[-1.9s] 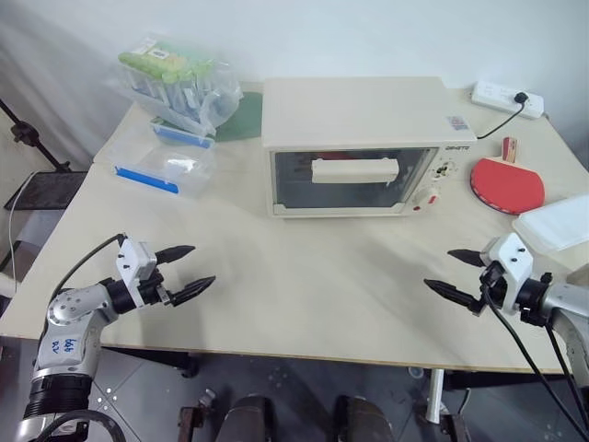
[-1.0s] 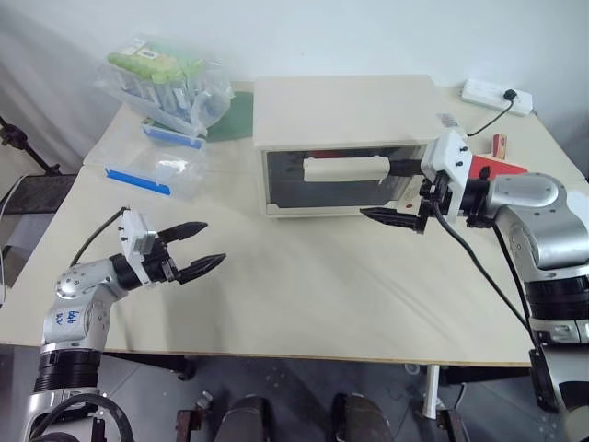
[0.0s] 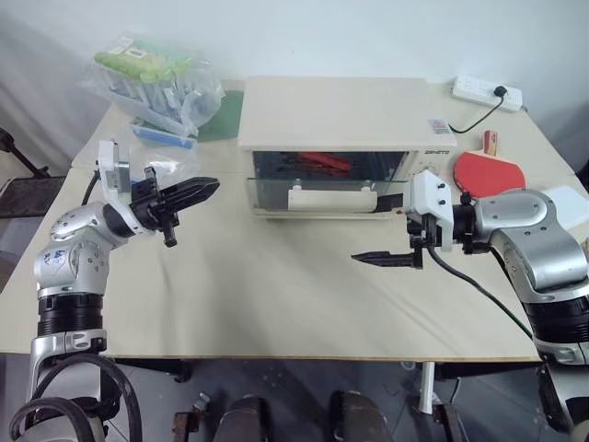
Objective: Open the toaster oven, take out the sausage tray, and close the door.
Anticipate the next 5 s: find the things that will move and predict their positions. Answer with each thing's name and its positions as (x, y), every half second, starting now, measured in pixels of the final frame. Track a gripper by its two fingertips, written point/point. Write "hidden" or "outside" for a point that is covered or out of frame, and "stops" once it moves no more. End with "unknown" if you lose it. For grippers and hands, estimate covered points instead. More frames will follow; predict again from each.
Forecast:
glass oven door with white handle: (324, 195) (325, 201) (332, 208) (332, 216) (333, 229) (333, 244) (328, 250) (323, 250) stops
left gripper: (217, 180)/(220, 183) (249, 183)/(251, 187) (263, 191)/(264, 196) (278, 198)/(279, 202) (286, 217)/(287, 221) (292, 239)/(292, 243) (282, 251)/(281, 255) (237, 216)/(241, 221) (208, 202)/(229, 218) (203, 202)/(228, 219) (206, 206)/(229, 222)
right gripper: (361, 205)/(351, 257) (358, 217)/(348, 267) (361, 232)/(357, 277) (369, 252)/(367, 293) (393, 239)/(392, 285) (421, 217)/(421, 270) (344, 180)/(335, 201) (321, 167)/(314, 180) (320, 169)/(315, 180) (319, 172)/(318, 179) (318, 179)/(317, 185)

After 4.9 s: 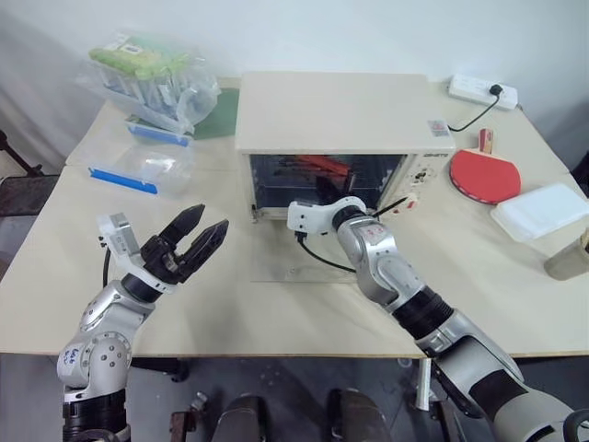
ridged metal baking tray: (319, 167) (318, 174) (322, 185) (326, 198) (328, 203) (319, 218) (307, 231) (306, 232) (306, 233) (312, 242) (310, 249)
red sausage: (323, 164) (324, 173) (329, 185) (333, 198) (332, 213) (322, 233) (313, 244) (313, 245) (313, 246) (315, 259) (312, 263)
left gripper: (204, 204)/(228, 220) (212, 212)/(233, 228) (229, 218)/(246, 225) (247, 222)/(257, 223) (264, 215)/(261, 222) (276, 220)/(268, 229) (278, 229)/(271, 239) (272, 236)/(266, 245) (258, 240)/(253, 257) (261, 253)/(259, 258) (259, 260)/(256, 263)
right gripper: (318, 177)/(318, 182) (318, 188)/(317, 193) (321, 201)/(321, 208) (325, 215)/(326, 223) (327, 225)/(329, 232) (320, 241)/(322, 248) (313, 253)/(317, 261) (313, 254)/(318, 262) (314, 255)/(318, 263) (314, 269)/(320, 276) (309, 272)/(317, 285)

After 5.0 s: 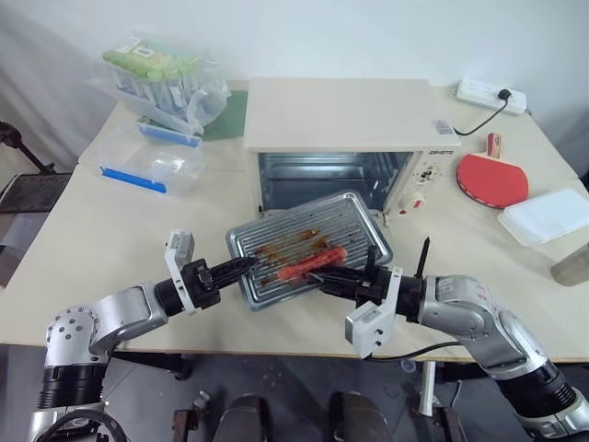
glass oven door with white handle: (327, 254) (325, 254) (326, 254) (327, 254) (327, 254) (326, 250) (326, 220) (323, 183) (326, 183) (333, 183) (342, 183)
ridged metal baking tray: (310, 249) (311, 257) (282, 269) (254, 280) (221, 286) (182, 286) (163, 292) (193, 301) (255, 295) (308, 285) (333, 276)
red sausage: (312, 263) (316, 284) (290, 289) (264, 295) (236, 295) (202, 292) (184, 298) (207, 307) (256, 307) (302, 302) (326, 293)
left gripper: (259, 260)/(256, 263) (261, 268)/(258, 273) (238, 286)/(235, 291) (214, 304)/(212, 309) (188, 316)/(186, 322) (154, 321)/(154, 327) (137, 328)/(136, 334) (161, 329)/(160, 334) (212, 306)/(210, 311) (260, 283)/(256, 287) (287, 269)/(283, 273)
right gripper: (309, 272)/(317, 285) (309, 262)/(314, 310) (349, 259)/(352, 290) (389, 255)/(390, 270) (404, 256)/(404, 260) (390, 258)/(391, 261) (386, 234)/(387, 237) (385, 205)/(385, 208) (391, 233)/(392, 237) (403, 260)/(404, 264) (417, 262)/(418, 285)

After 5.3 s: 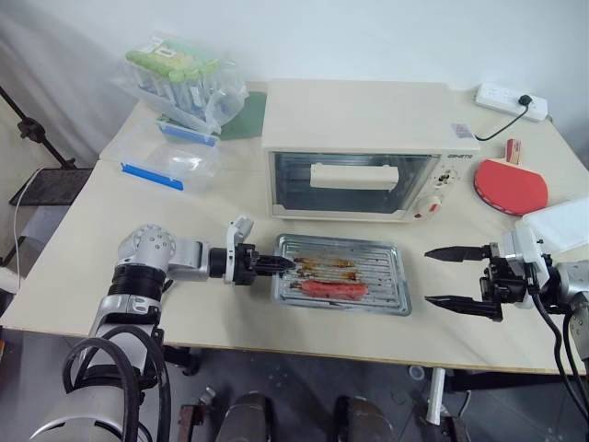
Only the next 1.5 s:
glass oven door with white handle: (347, 183) (338, 184) (309, 183) (315, 181)
ridged metal baking tray: (341, 274) (335, 280) (316, 279) (320, 279)
red sausage: (334, 289) (328, 294) (310, 294) (313, 294)
left gripper: (296, 264)/(292, 268) (291, 258)/(280, 270) (229, 264)/(223, 275) (179, 275)/(185, 316)
right gripper: (424, 254)/(424, 297) (426, 246)/(425, 289) (422, 246)/(422, 289) (412, 247)/(416, 290)

